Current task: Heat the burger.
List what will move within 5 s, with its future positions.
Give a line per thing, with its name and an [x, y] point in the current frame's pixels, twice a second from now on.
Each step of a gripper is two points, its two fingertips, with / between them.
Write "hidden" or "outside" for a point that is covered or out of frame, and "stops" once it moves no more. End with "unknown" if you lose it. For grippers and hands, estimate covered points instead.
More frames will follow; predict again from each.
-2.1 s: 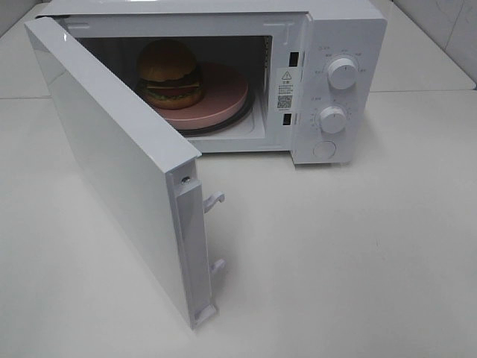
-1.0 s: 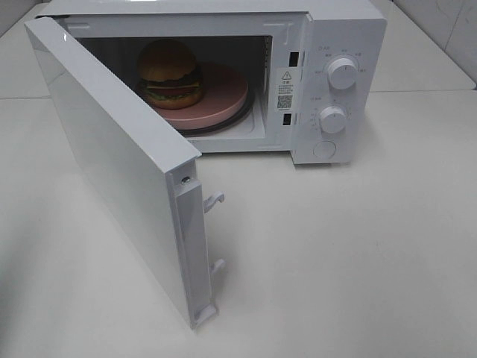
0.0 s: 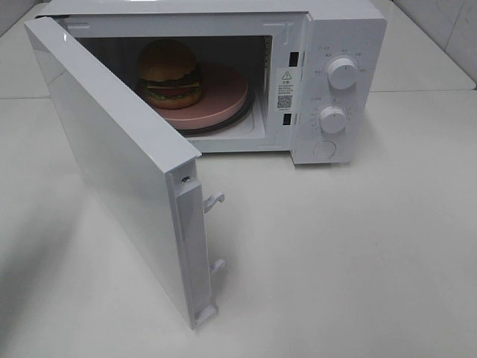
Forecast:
white microwave door: [124, 161] [124, 161] [146, 148] [168, 130] [175, 110] [175, 99] [174, 93] stops
left gripper: outside [57, 105]/[60, 112] [102, 108]/[105, 115] [139, 96]/[142, 102] [178, 80]/[181, 86] [223, 78]/[227, 82] [250, 76]/[254, 81] [244, 79]/[249, 83] [286, 154]/[289, 160] [264, 207]/[267, 213] [135, 177]/[135, 185]

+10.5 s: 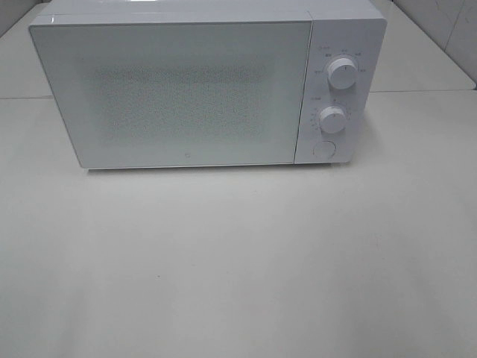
right gripper: outside outside [469, 81]/[476, 78] [431, 105]/[455, 104] [383, 135]/[427, 137] [343, 144]/[396, 146] [316, 124]/[367, 126] [304, 111]/[356, 112] [306, 107]/[356, 109] [309, 116]/[352, 116] [319, 117]/[345, 120]

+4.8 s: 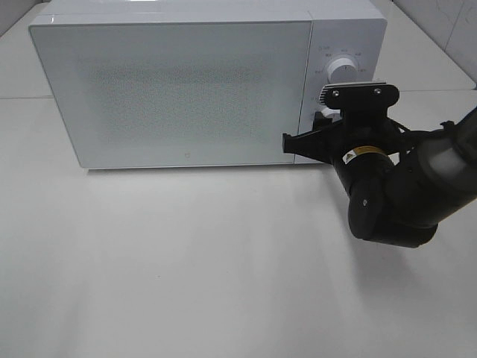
right gripper: [318, 118]/[345, 119] [319, 115]/[345, 123] [330, 108]/[334, 132] [334, 107]/[329, 133] [334, 107]/[327, 134] [336, 102]/[330, 146] [334, 77]/[341, 133] [322, 89]/[332, 119] [319, 136]/[322, 127] [374, 172]/[374, 161] [422, 179]/[418, 166]

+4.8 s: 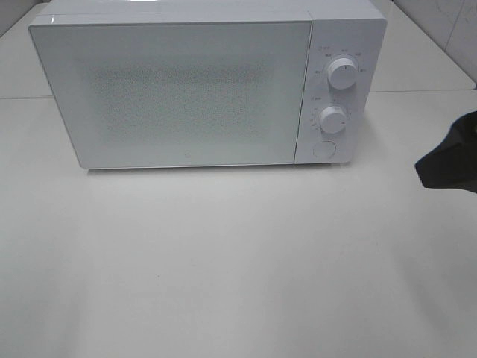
right gripper: [422, 179]/[418, 166] outside outside outside outside outside outside outside outside [452, 128]/[451, 136] [399, 151]/[398, 158]

